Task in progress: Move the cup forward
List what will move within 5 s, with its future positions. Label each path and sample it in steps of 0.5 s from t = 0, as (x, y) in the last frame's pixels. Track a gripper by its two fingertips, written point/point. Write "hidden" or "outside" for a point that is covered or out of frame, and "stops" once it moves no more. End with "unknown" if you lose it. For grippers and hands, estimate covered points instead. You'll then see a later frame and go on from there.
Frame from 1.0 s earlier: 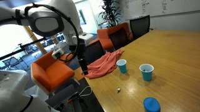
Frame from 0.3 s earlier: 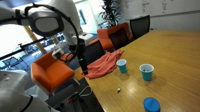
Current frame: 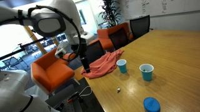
empty teal cup: (122, 66) (122, 66) (122, 66) (122, 66) (122, 66) (122, 66) (122, 67) (122, 68) (121, 70) (118, 77) (115, 88)
black two-finger gripper: (88, 73)/(89, 68) (100, 65)/(99, 61) (113, 63)/(111, 58) (118, 64)/(116, 60) (122, 66)/(120, 62) (122, 69)/(121, 63) (122, 68)/(121, 64) (122, 67)/(121, 66) (120, 70)/(120, 69) (117, 77)/(117, 76) (113, 90)/(113, 88)

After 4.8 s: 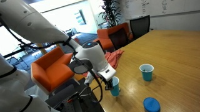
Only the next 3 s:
empty teal cup: (114, 86) (116, 91) (118, 97) (123, 102) stops
black two-finger gripper: (112, 87)/(112, 86) (114, 94)/(114, 92) (115, 101)/(115, 99) (120, 107)/(121, 105) (120, 111)/(123, 102) (111, 104)/(115, 87) (105, 87)/(107, 71)

